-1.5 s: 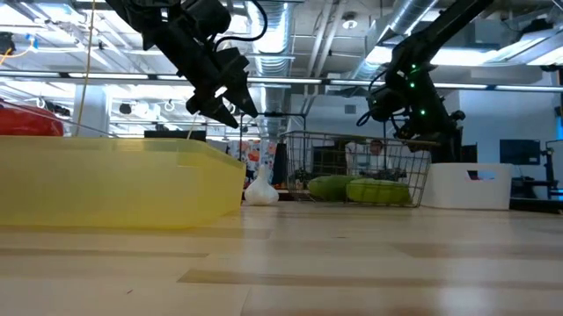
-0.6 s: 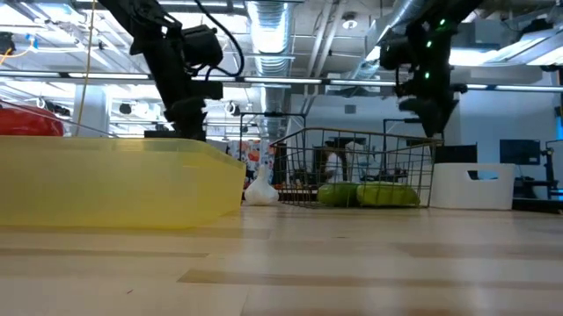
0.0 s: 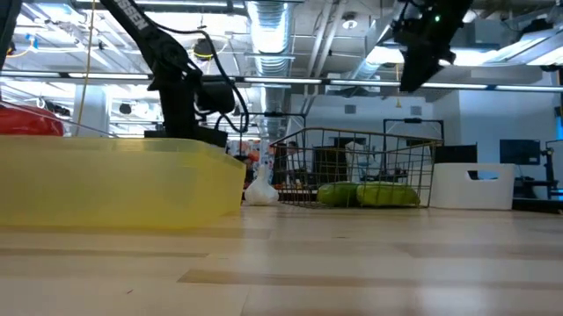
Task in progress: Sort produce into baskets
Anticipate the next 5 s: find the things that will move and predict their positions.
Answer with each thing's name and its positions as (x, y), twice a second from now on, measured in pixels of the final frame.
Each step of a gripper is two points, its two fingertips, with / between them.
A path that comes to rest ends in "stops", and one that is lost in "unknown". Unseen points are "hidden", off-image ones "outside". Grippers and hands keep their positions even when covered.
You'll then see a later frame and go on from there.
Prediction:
red chili pepper: hidden hidden hidden hidden (258, 114) (256, 108) (282, 86) (315, 60) (324, 51) (324, 51) (336, 67)
wire basket: (356, 169) (356, 169) (356, 169) (361, 169) (369, 170) stops
light green gourd: (387, 194) (387, 194) (387, 194) (391, 194) (397, 195) stops
robot's left gripper: (193, 190)/(191, 199) (192, 196)/(191, 201) (191, 195)/(191, 198) (223, 159)/(224, 159) (257, 110)/(258, 109) (250, 107)/(251, 106) (281, 80)/(282, 77) (310, 53)/(312, 48) (317, 45)/(319, 40) (317, 46)/(319, 42) (313, 50)/(317, 45)
robot's right gripper: (400, 91)/(409, 92) (376, 85)/(382, 86) (370, 96)/(375, 96) (361, 89)/(366, 91) (353, 81)/(354, 82) (353, 81)/(354, 82) (342, 64)/(340, 69) (338, 56)/(335, 61) stops

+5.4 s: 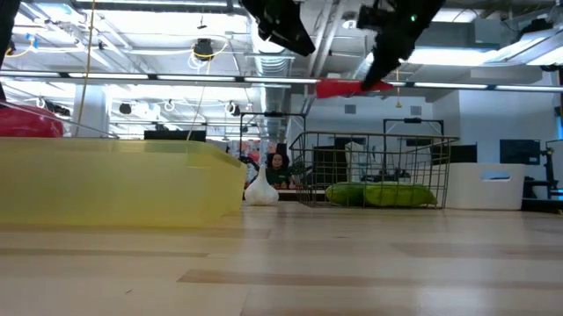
red chili pepper: (352, 88) (421, 119) (457, 125) hidden hidden hidden hidden hidden hidden hidden hidden
white garlic bulb: (261, 190) (261, 190) (261, 190) (261, 190) (261, 190) (261, 190) (261, 190) (261, 190) (261, 190) (259, 187) (254, 161)
robot's left gripper: (307, 55)/(312, 52) (306, 55)/(311, 53) (302, 60)/(307, 58) (301, 61)/(305, 59) (278, 85)/(282, 81) (261, 126)/(263, 126) (262, 156)/(263, 158) (262, 169)/(263, 172) (261, 177)/(263, 181) (261, 179)/(262, 179) (257, 152)/(257, 152)
robot's right gripper: (362, 89)/(362, 89) (426, 117)/(429, 115) (463, 121)/(469, 119) (466, 123)/(474, 119) (464, 123)/(473, 119) stops

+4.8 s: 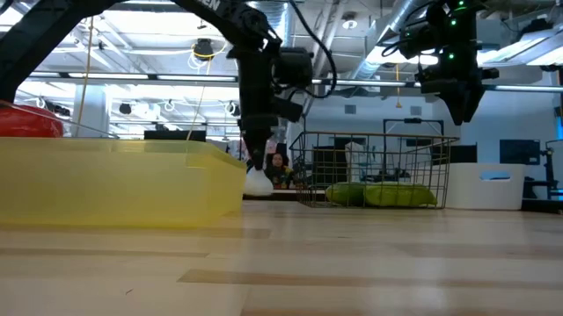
white garlic bulb: (256, 181) (252, 131) (230, 126) (203, 147) hidden hidden hidden hidden hidden hidden hidden
robot's left gripper: (259, 170)/(259, 171) (257, 122)/(257, 122) (239, 79)/(239, 78) (206, 138)/(206, 138) (207, 152)/(206, 152) (212, 152)/(209, 152) stops
robot's right gripper: (460, 124)/(470, 120) (460, 124)/(470, 120) (467, 120)/(475, 116) (459, 88)/(467, 88) (455, 64)/(458, 69) (503, 71)/(488, 77) outside/(533, 109) outside/(561, 137) outside outside outside

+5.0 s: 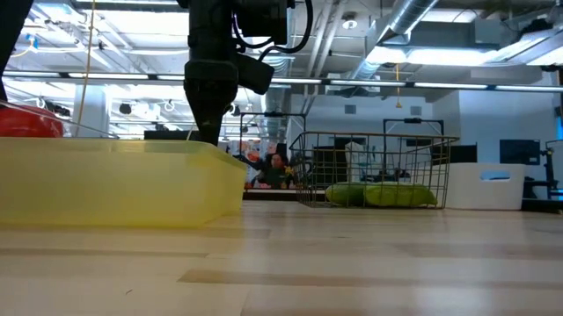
tan ginger root: hidden hidden hidden (540, 169) (371, 127) (265, 92) (216, 71) hidden hidden hidden hidden
robot's left gripper: (211, 152)/(211, 152) (212, 152)/(212, 152) (209, 151)/(208, 152) (205, 99)/(201, 97) (195, 55)/(191, 45) (174, 56)/(164, 44) (153, 42)/(139, 32) (148, 62)/(136, 54) (148, 72)/(138, 65) (150, 76)/(142, 69) (150, 77)/(142, 69)
robot's right gripper: outside outside outside outside (383, 136)/(368, 128) (244, 94)/(245, 90) (216, 74)/(223, 76) (209, 66)/(221, 72) (260, 31)/(268, 41) (347, 71)/(354, 81) (402, 88)/(403, 98)

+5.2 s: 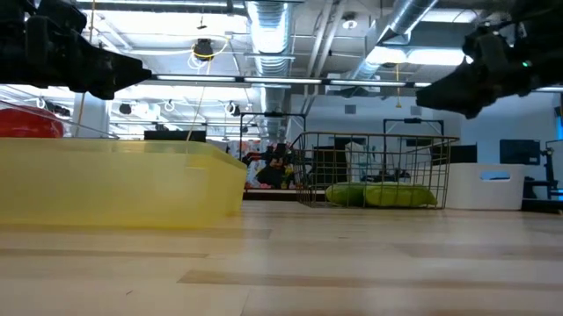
robot's left gripper: (150, 77)/(142, 69) (150, 77)/(142, 70) (150, 77)/(142, 70) (150, 76)/(143, 71) (150, 76)/(143, 73) (153, 78)/(144, 75) (155, 85)/(145, 82) stops
robot's right gripper: (415, 94)/(415, 102) (435, 100)/(434, 104) (441, 102)/(439, 106) (439, 90)/(435, 95) (438, 97)/(434, 101) stops

